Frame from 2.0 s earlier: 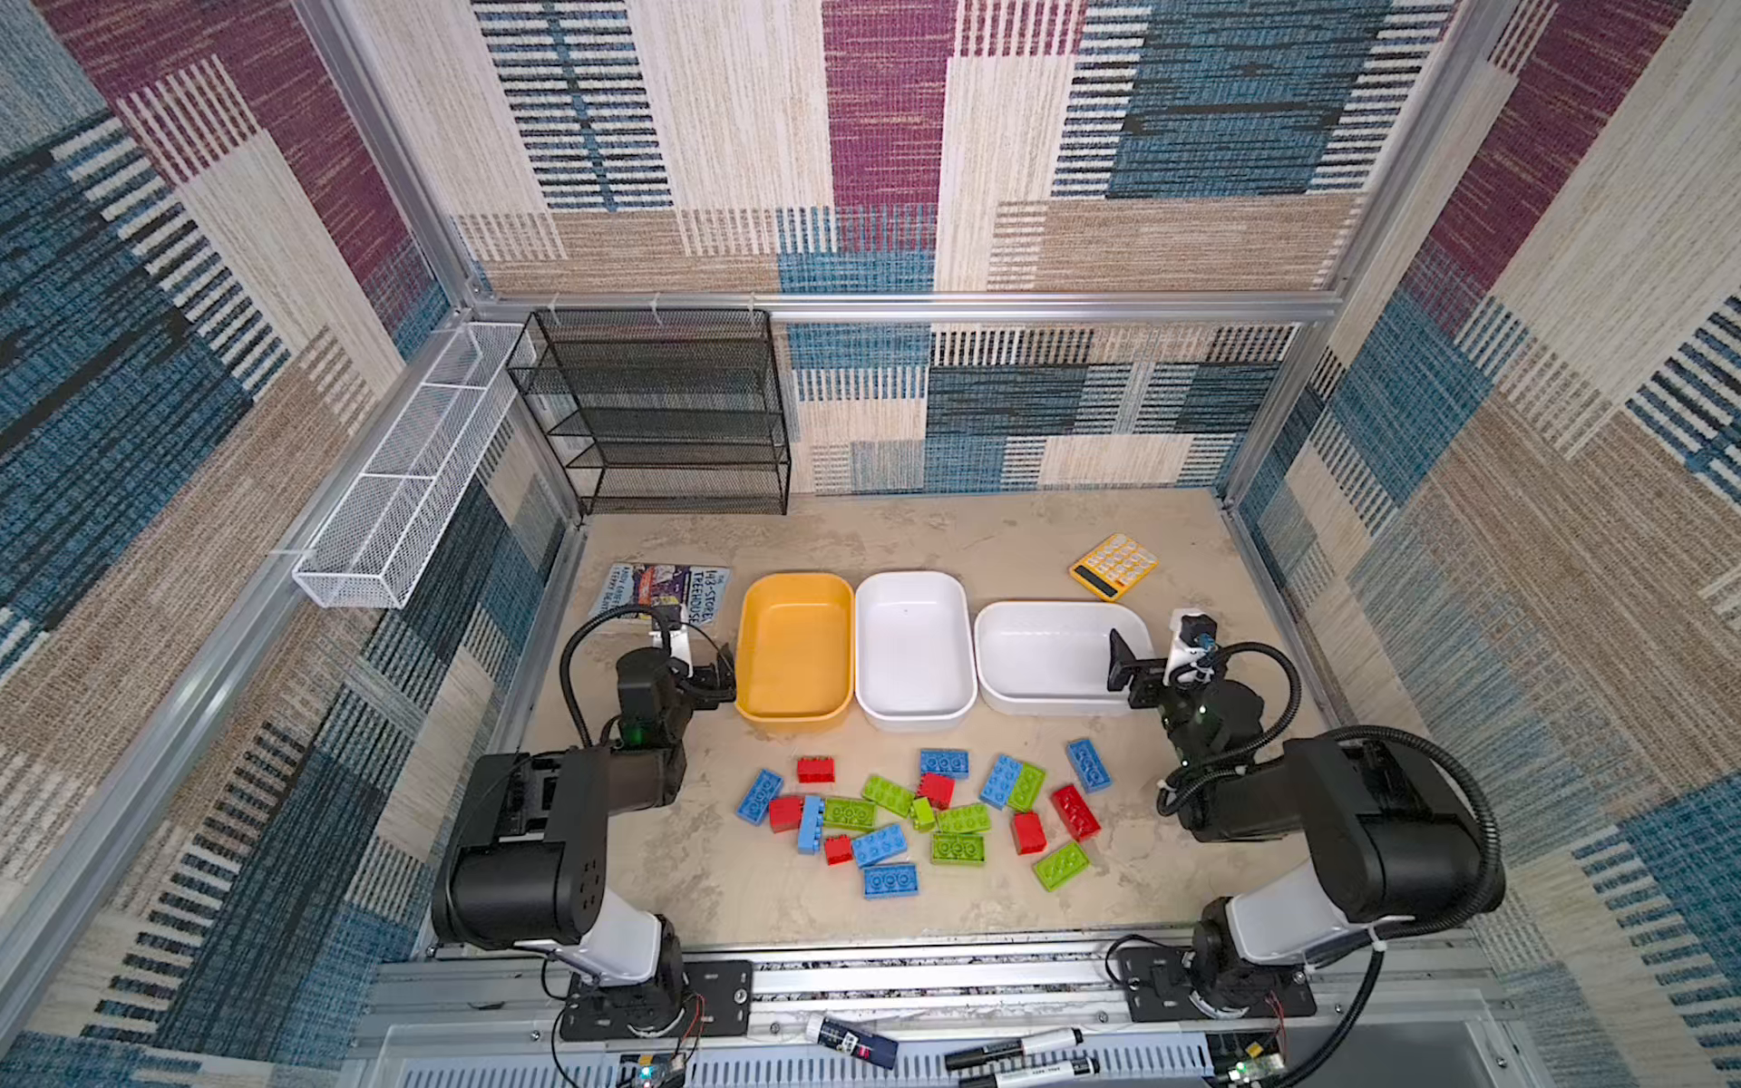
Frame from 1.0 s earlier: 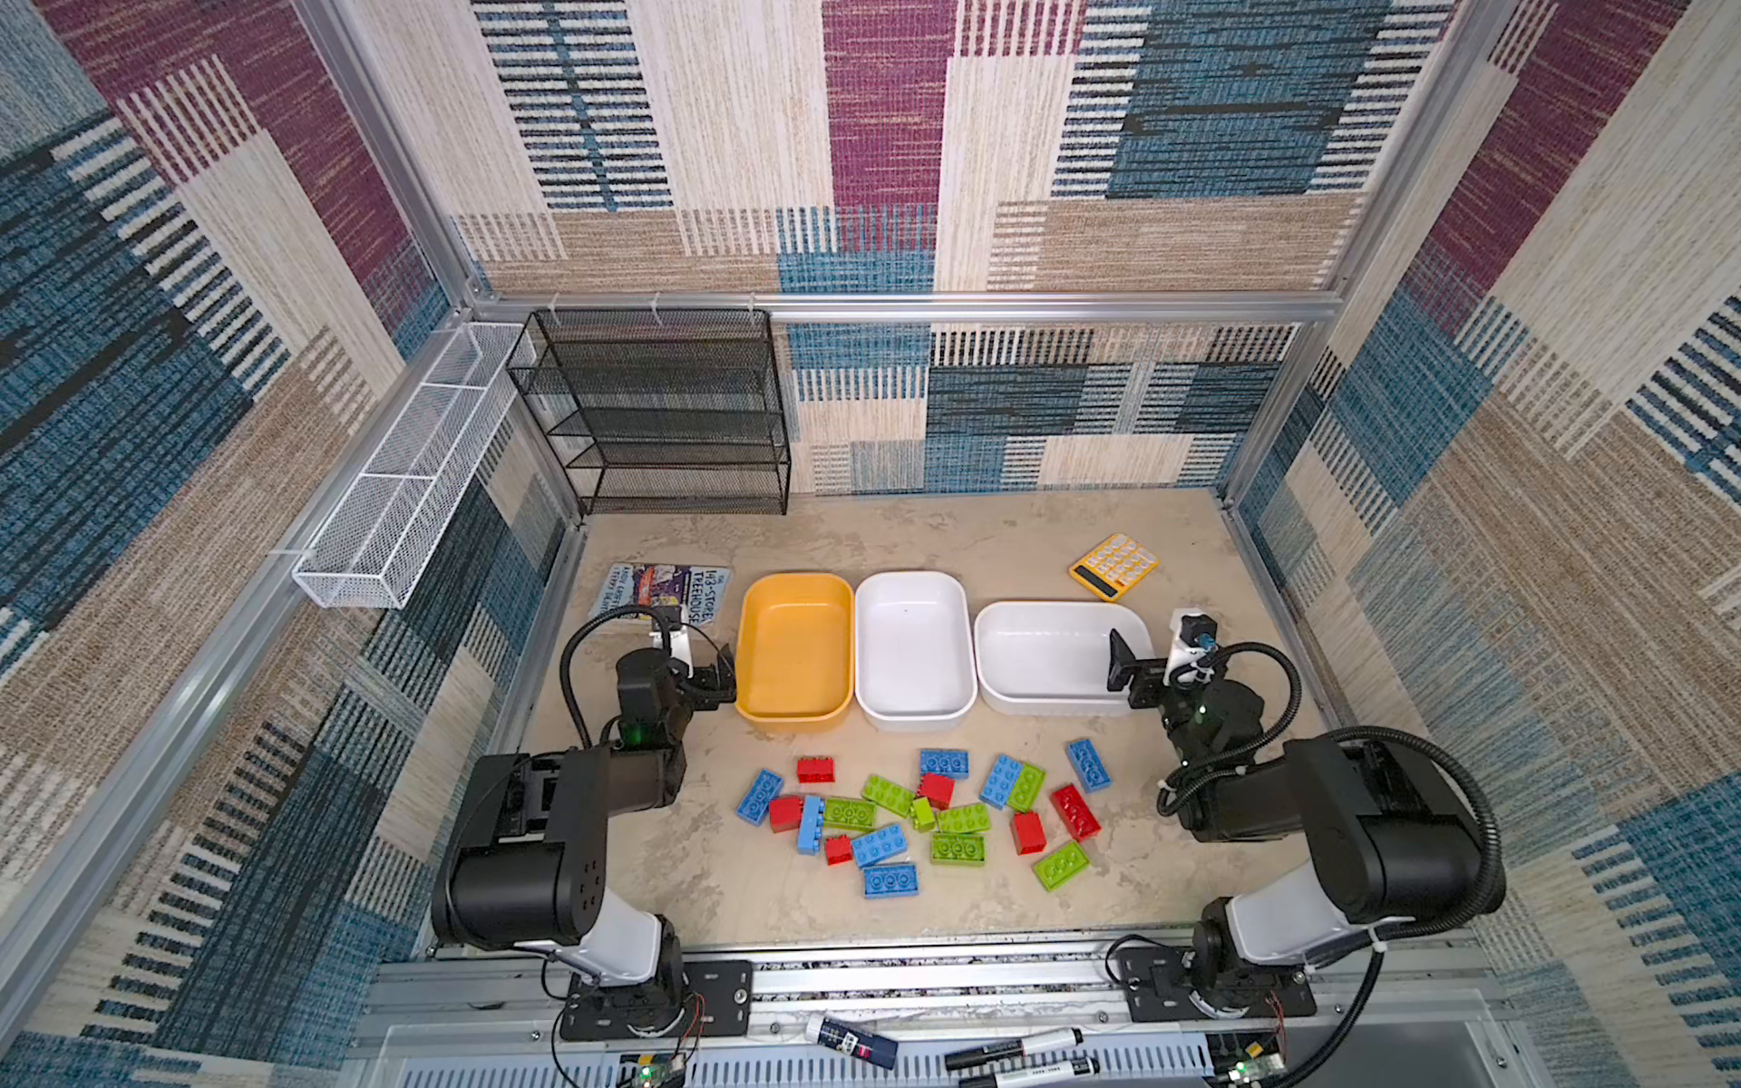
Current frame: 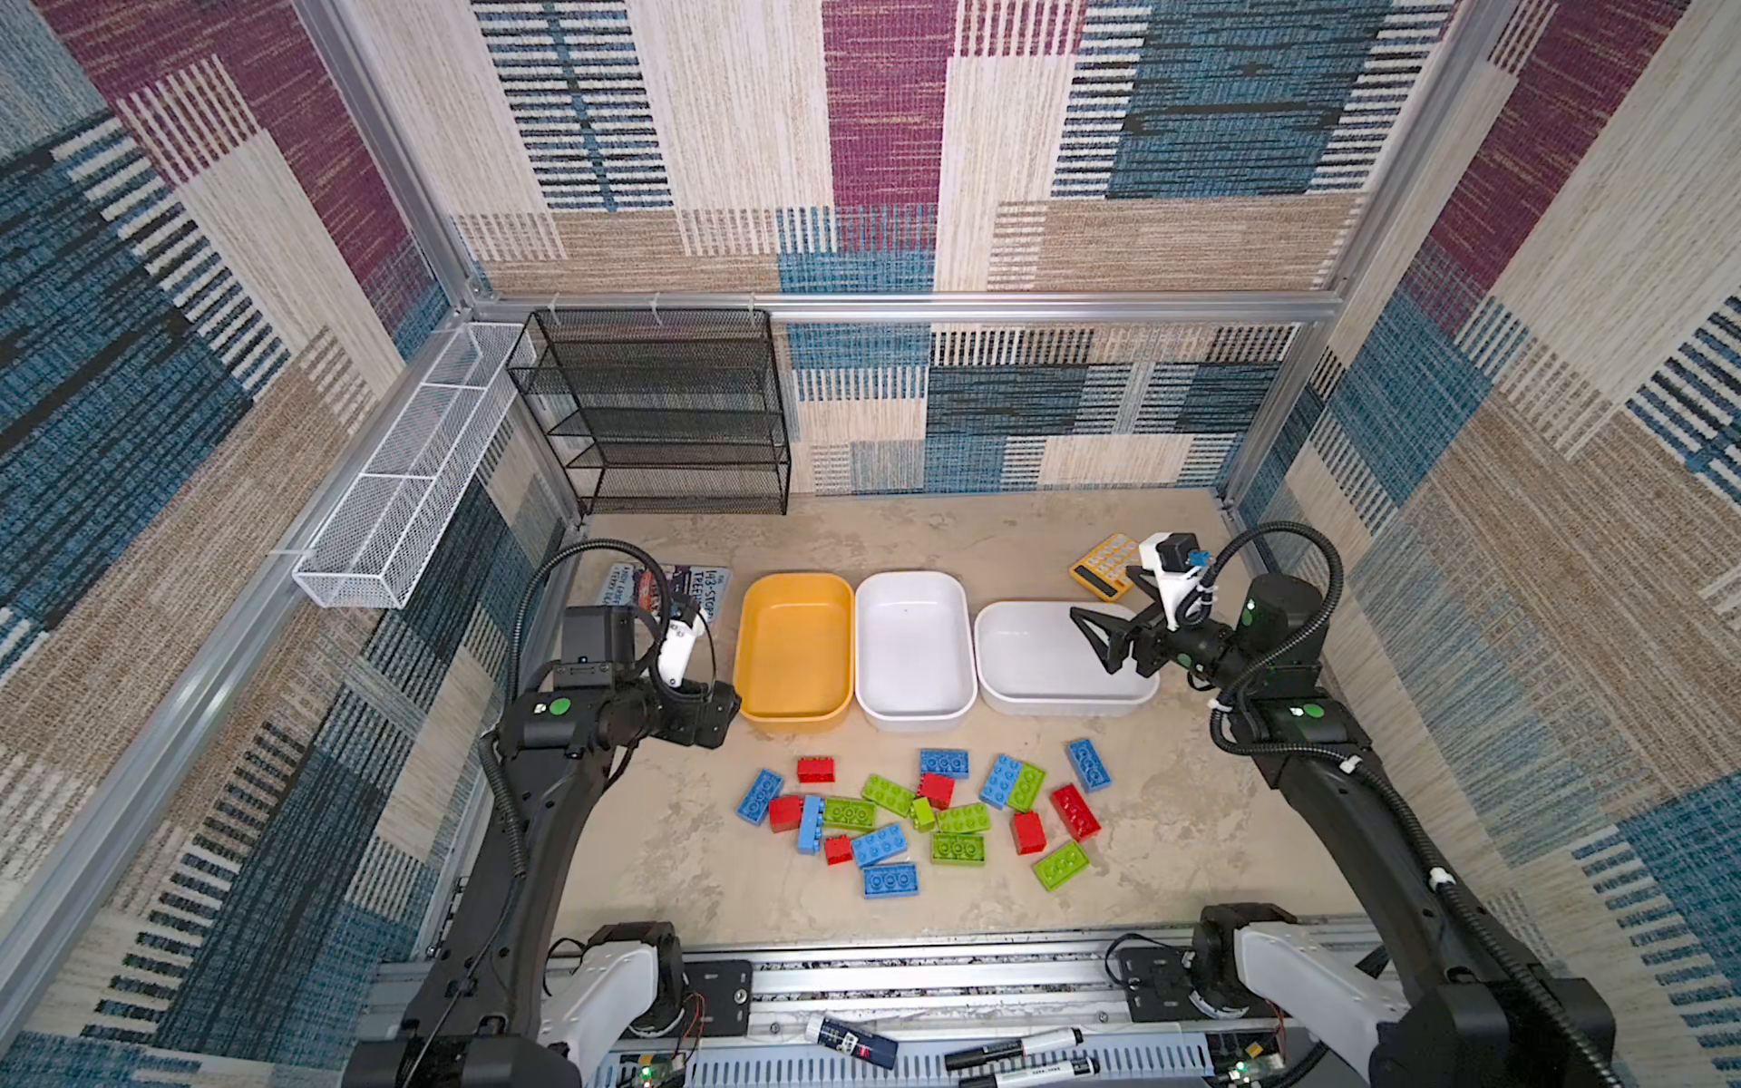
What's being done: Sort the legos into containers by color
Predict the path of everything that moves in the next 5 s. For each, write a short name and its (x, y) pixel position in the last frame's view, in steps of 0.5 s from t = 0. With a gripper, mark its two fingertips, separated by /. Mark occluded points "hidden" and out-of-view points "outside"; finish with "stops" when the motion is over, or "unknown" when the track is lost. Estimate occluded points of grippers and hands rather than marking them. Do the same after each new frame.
blue lego brick: (759, 794) (759, 794) (759, 794) (762, 790) (762, 779) (762, 775) hidden hidden (778, 636) hidden (778, 636)
robot's left gripper: (672, 687)/(738, 704) (707, 764)/(754, 804) (727, 786)/(761, 825) (737, 780)/(760, 807) (749, 781)/(762, 797) (742, 758)/(756, 776) (760, 647)/(779, 656) (765, 632)/(789, 636) (744, 643)/(792, 645) (756, 746)/(808, 737) (759, 794)/(806, 775)
robot's right gripper: (1072, 611)/(1126, 572) (1033, 668)/(1071, 620) stops

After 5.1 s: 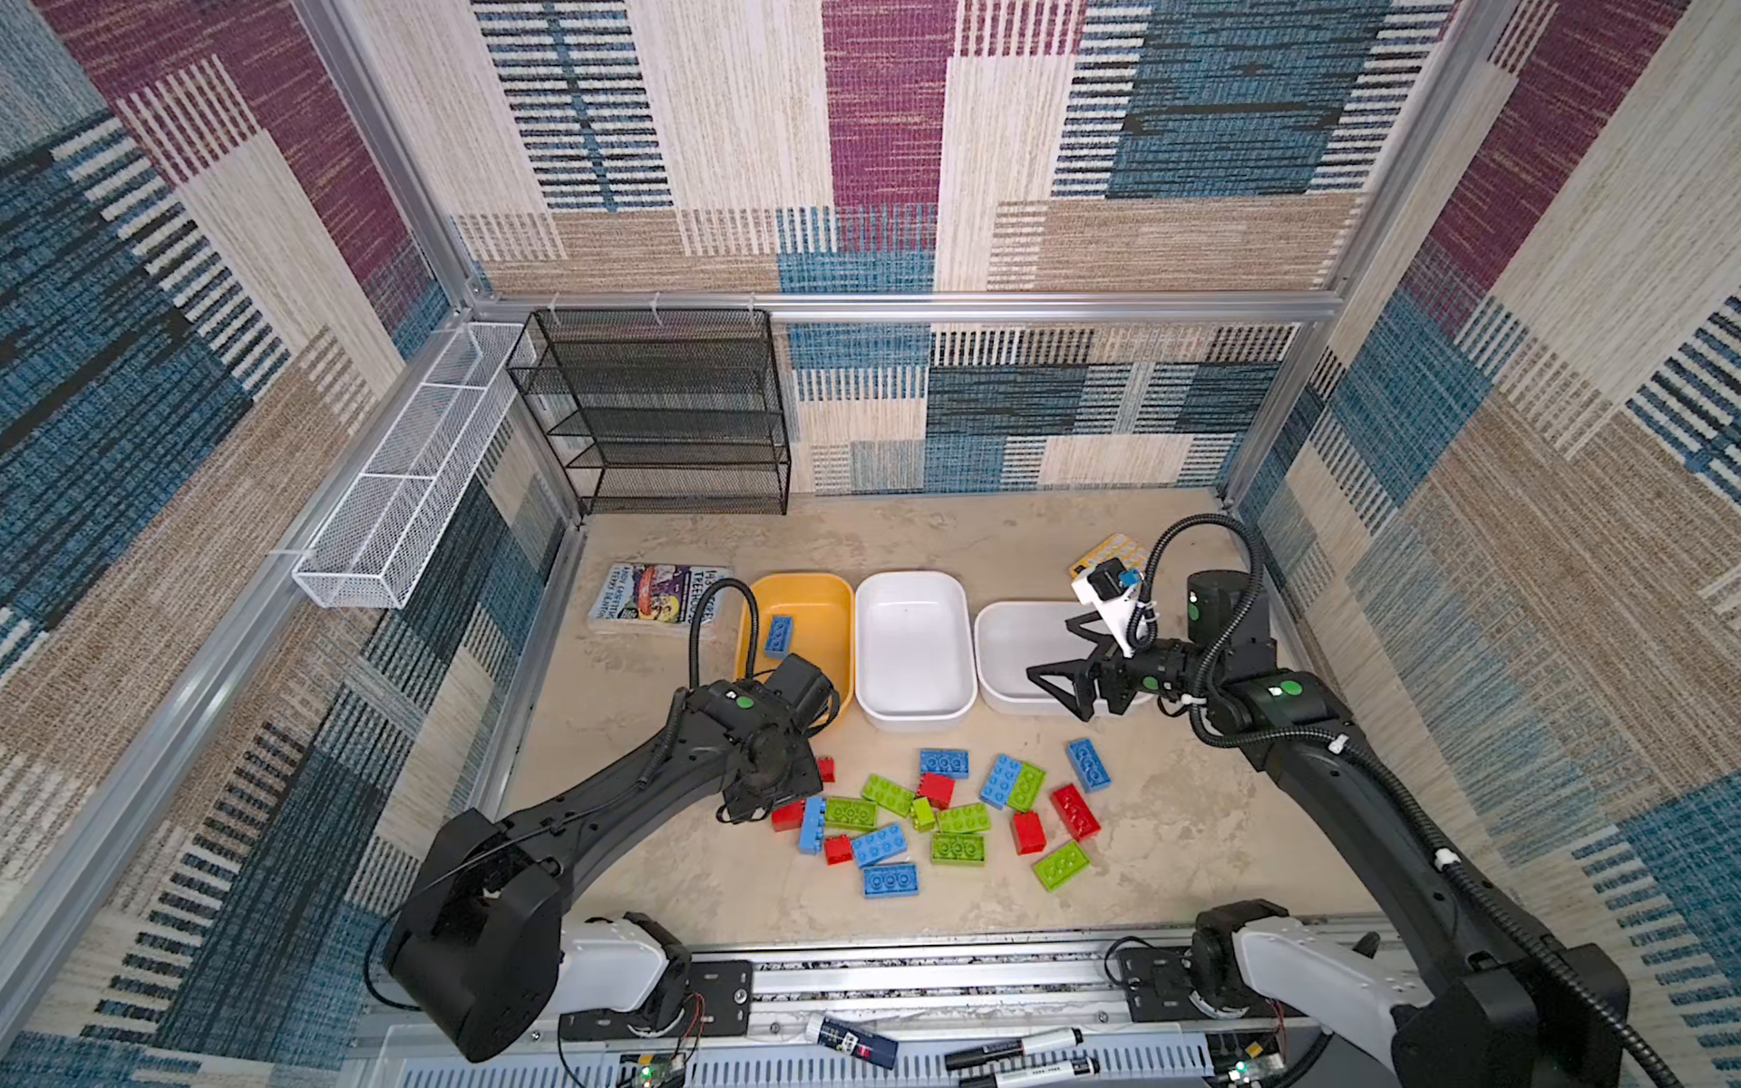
small red lego brick: (786, 811) (786, 811) (781, 819) hidden hidden hidden hidden (900, 639) stops
robot's left gripper: (756, 803)/(803, 785) (759, 810)/(805, 798) (747, 819)/(794, 808) (757, 833)/(791, 825) (764, 763)/(795, 757) (847, 638)/(875, 635) (888, 631)/(917, 629) (868, 621)/(917, 620) (797, 746)/(850, 735) (782, 796)/(811, 746) (813, 791)/(830, 744)

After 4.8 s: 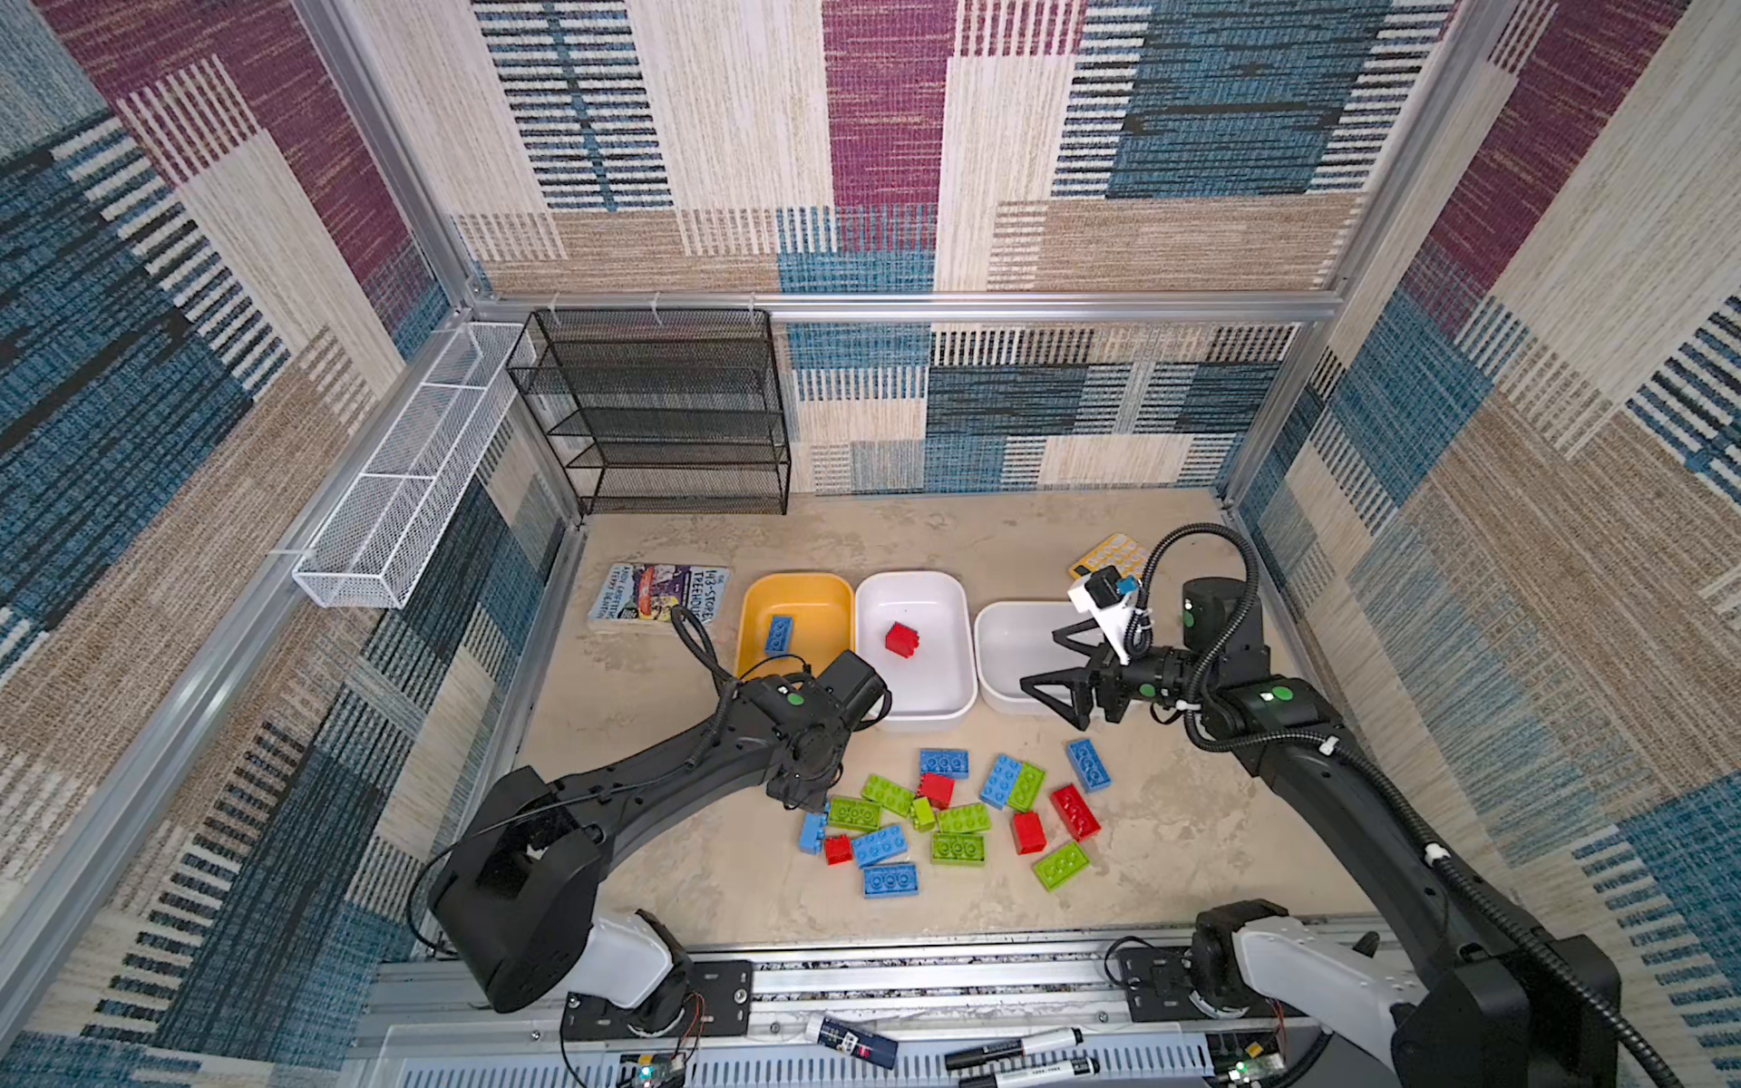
red lego brick: hidden hidden hidden hidden (830, 707) (848, 696) (872, 683) (885, 681) stops
robot's left gripper: (807, 791)/(825, 742) (810, 787)/(824, 747) (806, 788)/(816, 759) (805, 770)/(810, 755) (807, 716)/(818, 704) (890, 658)/(904, 654) (883, 663)/(907, 660) (846, 658)/(897, 653) (763, 804)/(817, 799) (764, 851)/(808, 845) (796, 814)/(818, 810)

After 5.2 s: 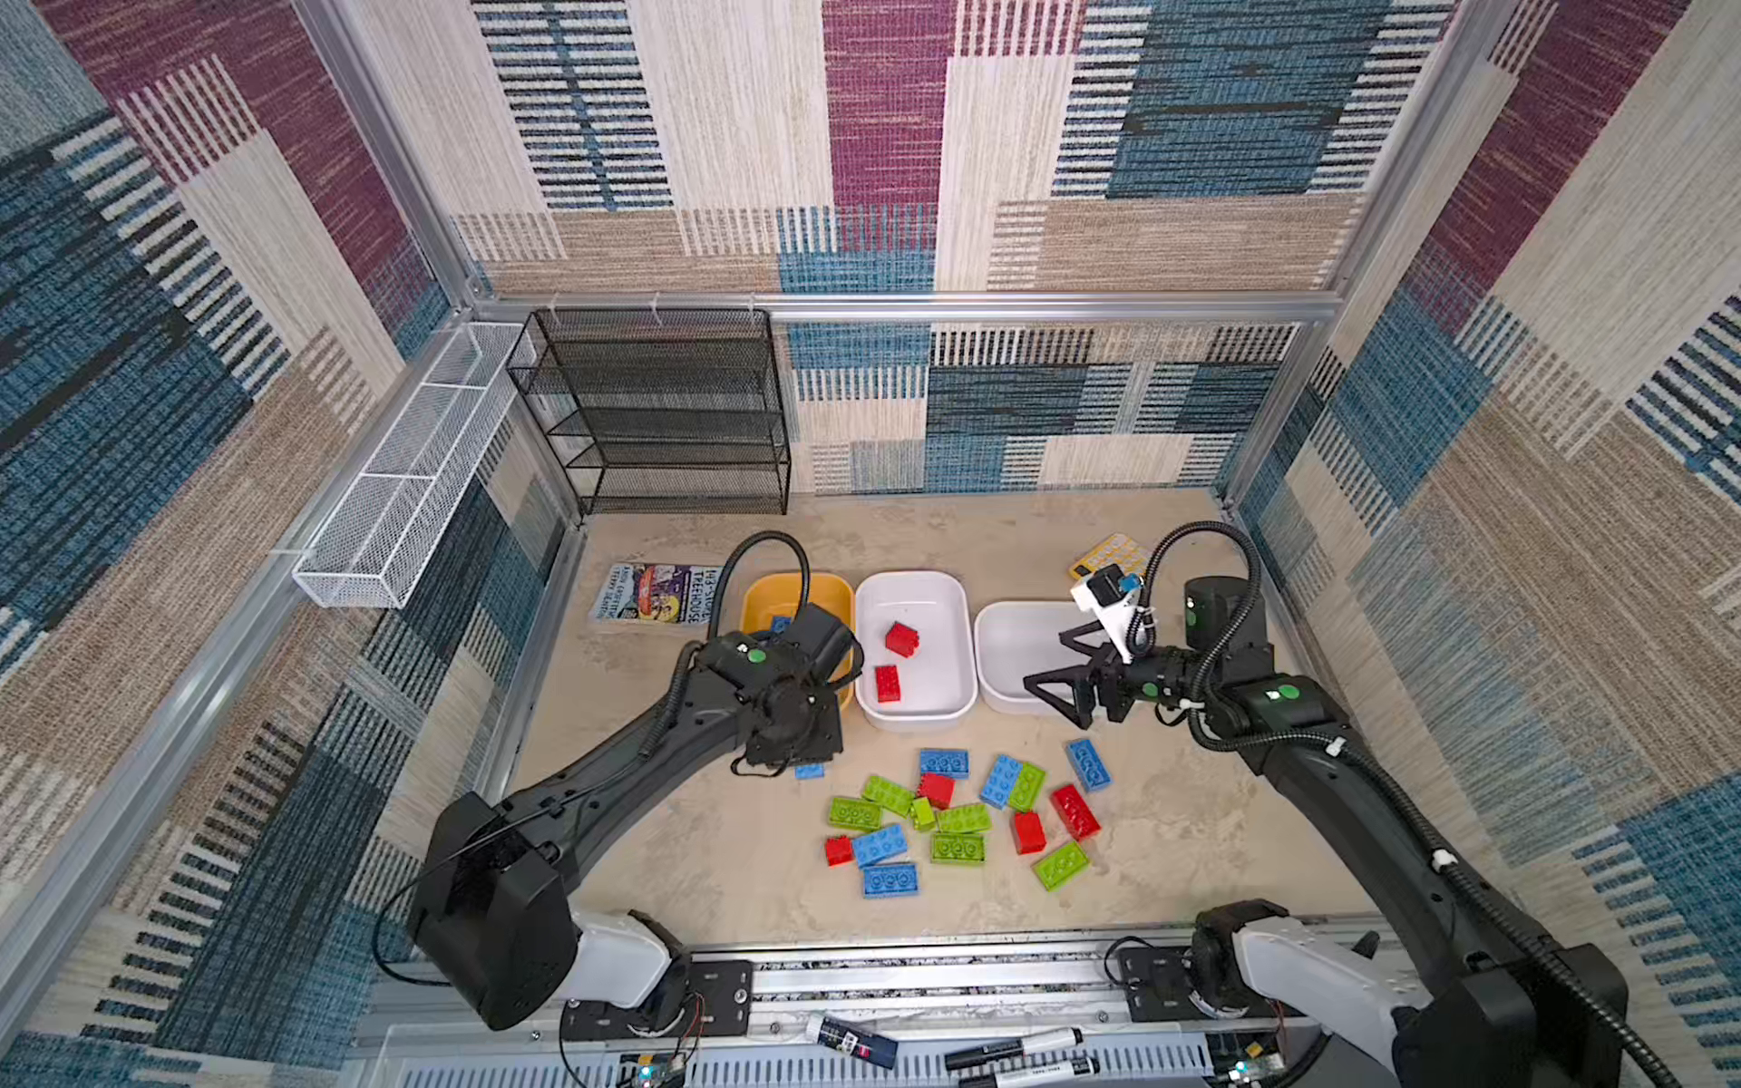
blue lego brick: (808, 751) hidden hidden hidden hidden (805, 639) (805, 639) (805, 639) (805, 639) (805, 639) hidden
green lego brick: (854, 813) (854, 813) (854, 813) (854, 813) (854, 813) (854, 813) (854, 813) hidden hidden hidden (927, 667)
robot's left gripper: (799, 752)/(822, 749) (785, 660)/(805, 658) (794, 641)/(819, 641) (795, 644)/(841, 642) (792, 773)/(844, 767) (796, 825)/(834, 782) (838, 826)/(858, 778) (843, 834)/(857, 796) (847, 827)/(855, 805) (827, 760)/(839, 738) (926, 641)/(948, 634)

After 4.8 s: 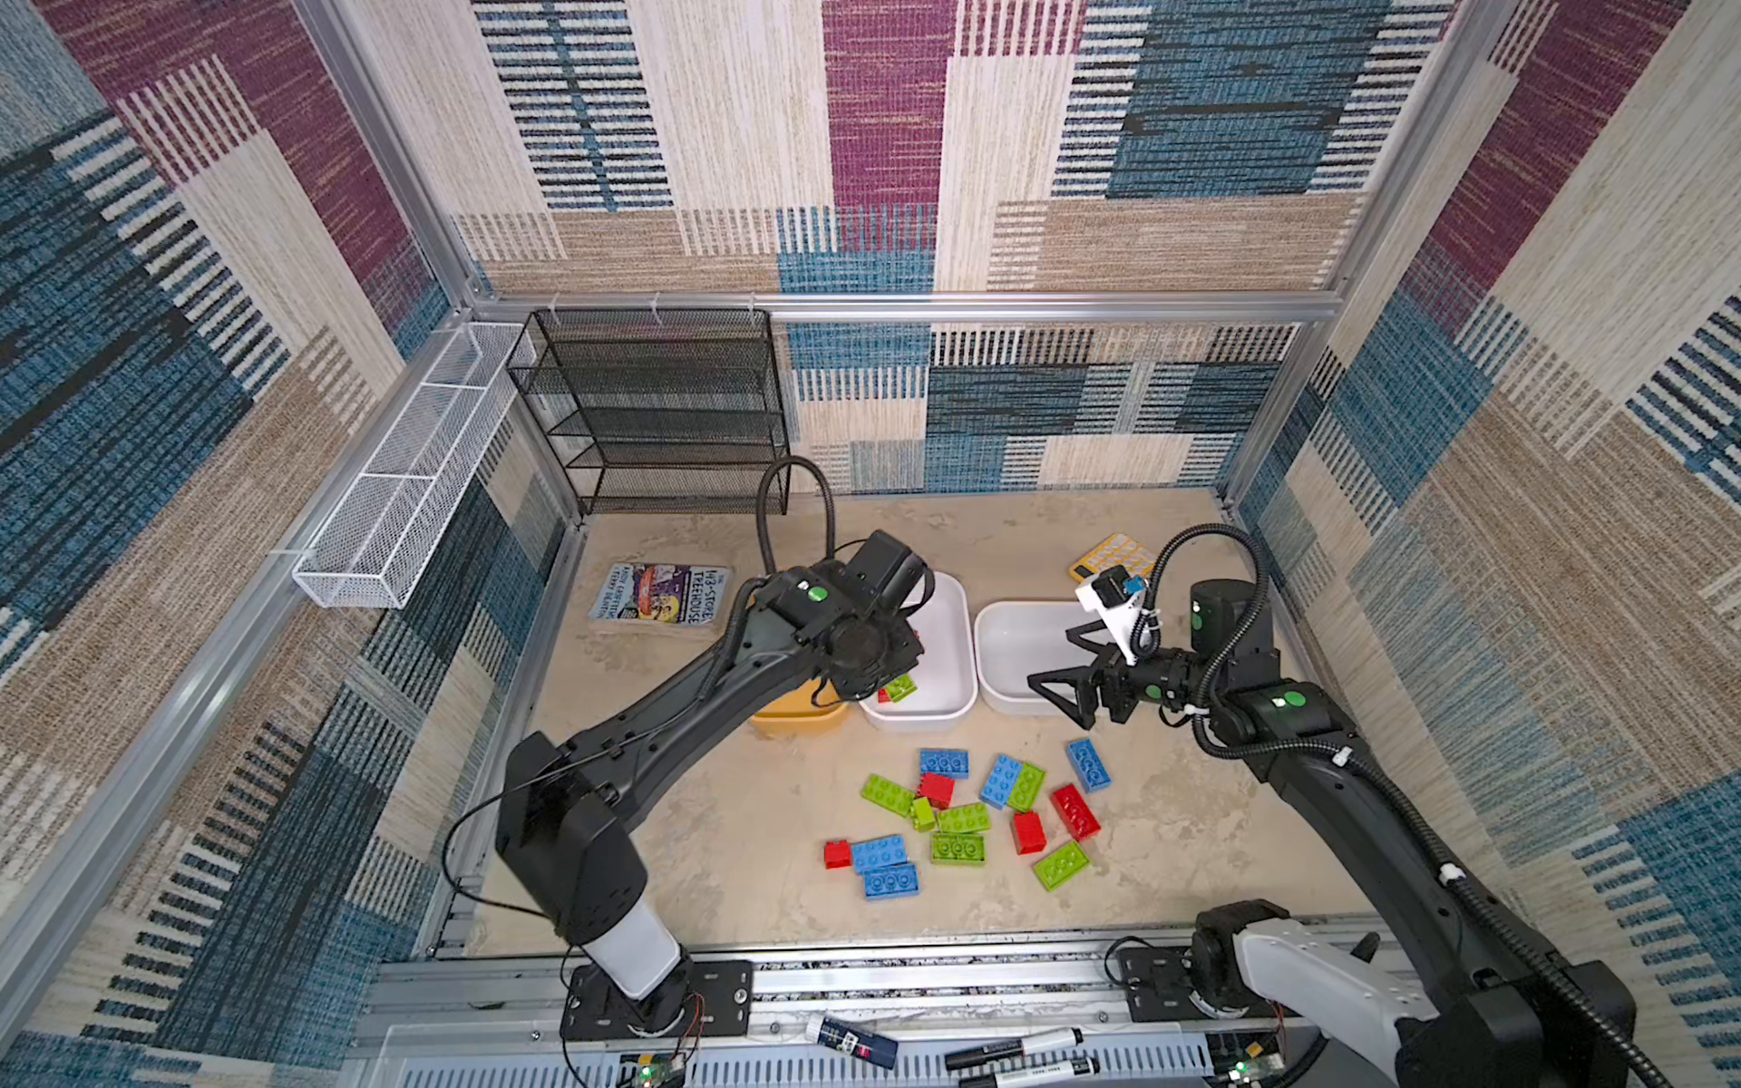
green lego brick: (892, 680) (978, 648) (1013, 659) stops
robot's left gripper: (882, 672)/(902, 659) (977, 628)/(998, 626) (1008, 640)/(1035, 642) (989, 612)/(1037, 630) (920, 689)/(939, 732) (891, 752)/(889, 796) (893, 772)/(887, 815) (894, 780)/(888, 811) (889, 781)/(885, 802) (938, 676)/(944, 698) (1007, 625)/(1022, 639)
robot's right gripper: (1030, 679)/(1068, 636) (1057, 653)/(1105, 618) (1068, 653)/(1118, 618) (1068, 653)/(1117, 617) (1064, 659)/(1111, 622) (1064, 669)/(1110, 633) (1064, 676)/(1110, 641) (1064, 678)/(1110, 643) (1064, 678)/(1109, 643) (1067, 658)/(1116, 622) (1075, 650)/(1128, 613)

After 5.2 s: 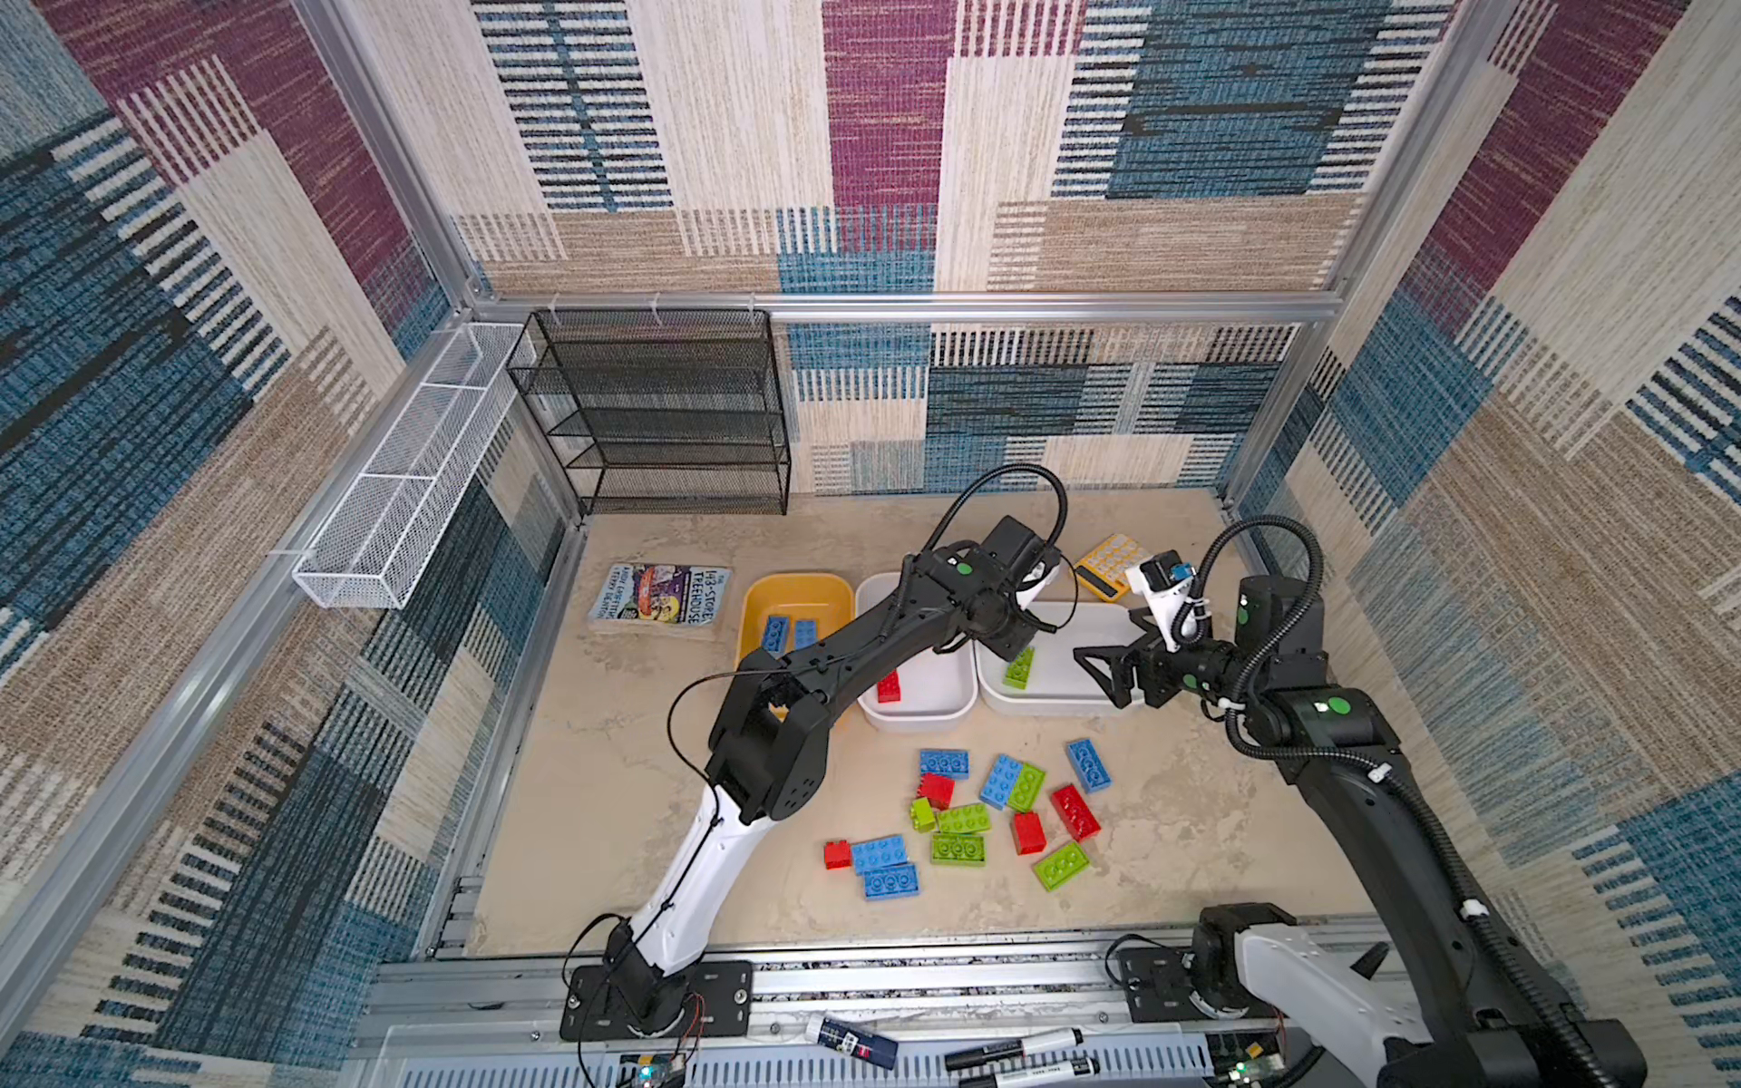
small red lego brick: (838, 854) (838, 854) (838, 854) (838, 854) (838, 854) (838, 854) hidden hidden hidden hidden (914, 675)
robot's left gripper: (1007, 626)/(1023, 639) (996, 622)/(1029, 641) (909, 671)/(954, 690) (817, 785)/(869, 787) (801, 857)/(849, 829) (821, 873)/(846, 828) (838, 858)/(848, 837) (832, 810)/(841, 793) (888, 666)/(903, 656) (916, 665)/(931, 663) (894, 657)/(937, 656)
robot's right gripper: (1077, 652)/(1130, 616) (1077, 655)/(1130, 619) (1070, 659)/(1118, 620) (1065, 665)/(1108, 625) (1061, 671)/(1102, 633) (1059, 675)/(1100, 636) (1059, 674)/(1099, 635) (1059, 673)/(1100, 634) stops

